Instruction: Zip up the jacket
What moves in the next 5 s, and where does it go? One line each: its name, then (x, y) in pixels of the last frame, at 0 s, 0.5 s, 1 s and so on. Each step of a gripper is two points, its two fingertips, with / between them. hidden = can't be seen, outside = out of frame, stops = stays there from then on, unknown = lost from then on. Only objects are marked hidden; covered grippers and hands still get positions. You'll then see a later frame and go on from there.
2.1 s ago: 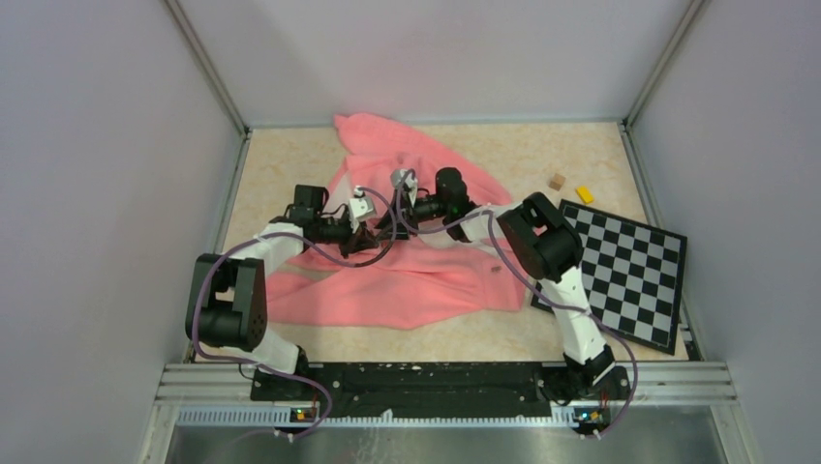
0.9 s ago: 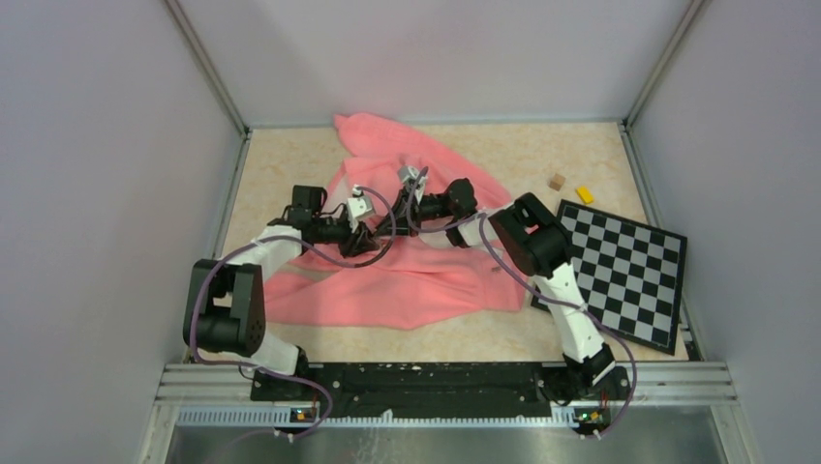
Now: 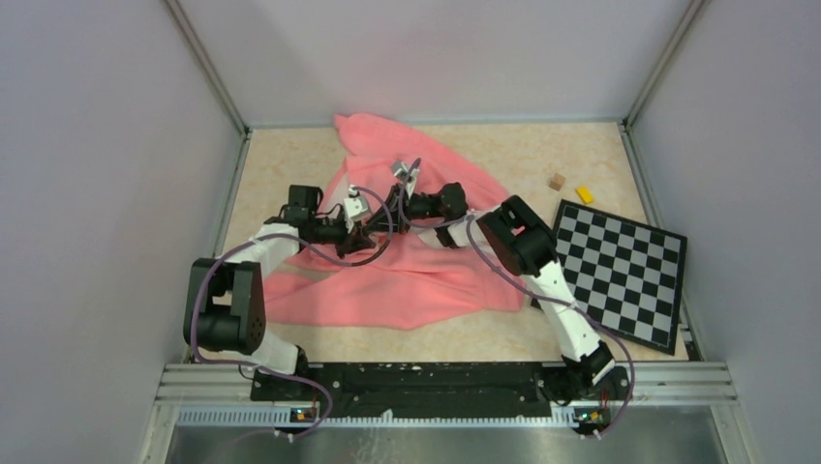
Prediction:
robot's left gripper: (375, 244)/(375, 244) (377, 245)/(377, 245) (378, 245)/(378, 245) (379, 235)/(382, 246) (347, 219)/(368, 234) (354, 241)/(366, 221) (360, 239)/(358, 213) (361, 234)/(358, 207) (365, 225)/(365, 216) (364, 224)/(364, 224) (360, 224)/(360, 224)
robot's right gripper: (363, 230)/(363, 230) (366, 230)/(366, 230) (368, 236)/(368, 236) (368, 227)/(368, 227) (368, 221)/(368, 221) (368, 221)/(368, 221) (369, 222)/(369, 222) (368, 223)/(368, 223) (366, 224)/(366, 224) (378, 222)/(383, 198) (386, 244)/(391, 232)

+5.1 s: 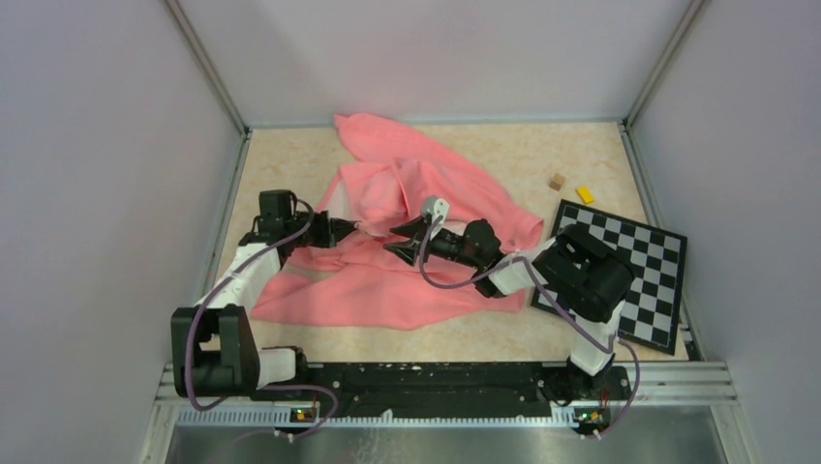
robot's left gripper: (359, 222)/(359, 222) (360, 224)/(360, 224) (360, 225)/(360, 225) (360, 225)/(360, 225) (361, 227)/(361, 227) (354, 229)/(354, 229) (352, 230)/(352, 230) (332, 235)/(344, 223) (341, 216)/(361, 222) (358, 213)/(376, 223) (360, 221)/(371, 227)
robot's right gripper: (384, 244)/(389, 232) (381, 251)/(384, 245) (376, 241)/(379, 235) (371, 238)/(373, 234) (377, 241)/(377, 241) (372, 250)/(372, 250) (373, 252)/(373, 252) (370, 256)/(370, 256) (374, 245)/(374, 245) stops

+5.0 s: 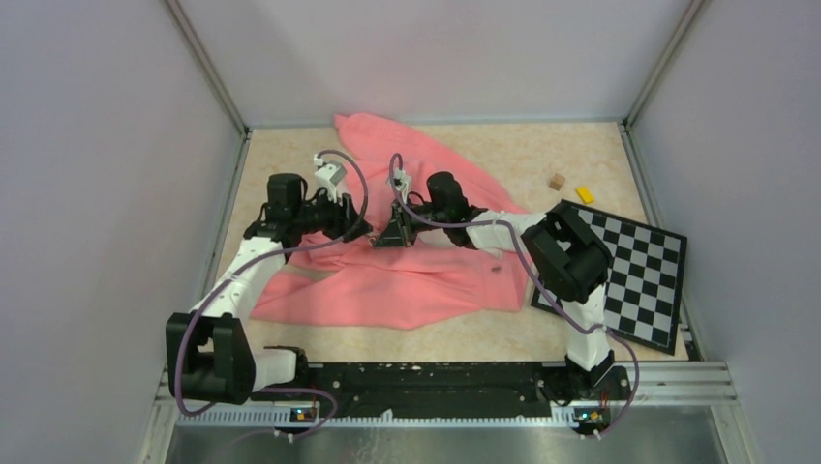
robot's left gripper: (360, 221)/(372, 227) (363, 225)/(366, 226) (358, 228)/(358, 228) (356, 228)/(356, 228) (355, 221)/(355, 221) (354, 225)/(354, 225) (354, 226)/(354, 226) (354, 227)/(354, 227) (354, 227)/(354, 227) (352, 232)/(352, 232) (357, 234)/(357, 234)
robot's right gripper: (374, 246)/(374, 246) (374, 246)/(374, 246) (387, 245)/(387, 245) (394, 260)/(399, 255) (364, 237)/(372, 233) (355, 247)/(364, 243) (357, 255)/(368, 252) (344, 248)/(359, 245) (348, 240)/(358, 237) (357, 245)/(359, 244) (359, 251)/(360, 249)

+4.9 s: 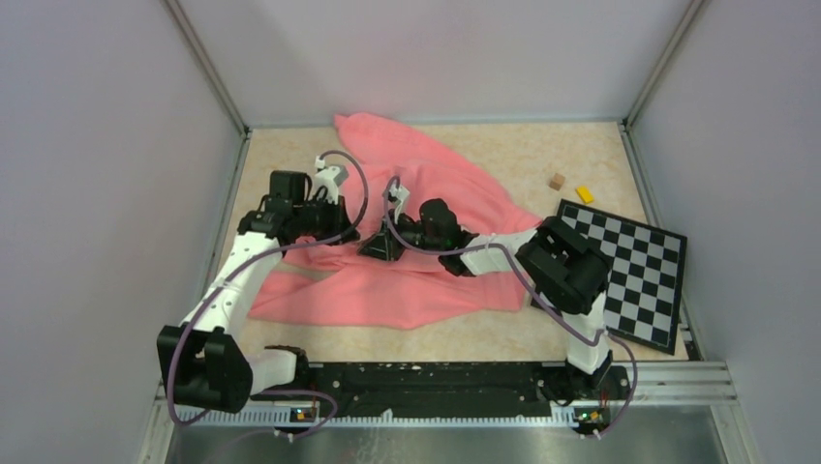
robot's left gripper: (357, 234)/(357, 234) (341, 232)/(359, 231) (340, 245)/(350, 238) (348, 246)/(355, 240) (351, 238)/(356, 234) (354, 234)/(354, 234) (341, 219)/(341, 219) (333, 206)/(333, 206) (303, 177)/(303, 177) (296, 178)/(296, 178) (302, 174)/(302, 174)
robot's right gripper: (361, 251)/(362, 249) (359, 256)/(360, 254) (359, 255)/(360, 254) (358, 255)/(359, 254) (358, 256)/(359, 255) (352, 253)/(353, 251) (351, 241)/(352, 240) (369, 237)/(370, 236) (402, 243)/(403, 242) (486, 263)/(489, 263) (527, 249)/(530, 250)

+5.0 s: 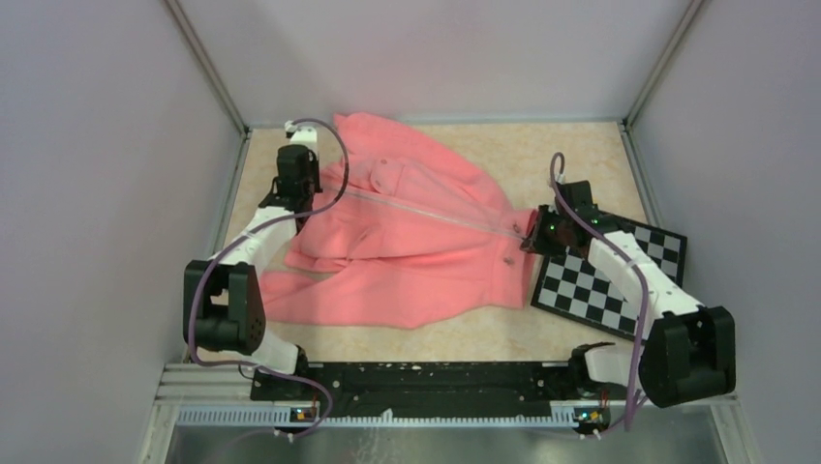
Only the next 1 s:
robot's left gripper: (302, 174)/(302, 174) (279, 142)/(318, 137) (333, 127)/(368, 158)
robot's right gripper: (527, 248)/(530, 249) (537, 198)/(570, 207) (638, 148)/(683, 154)

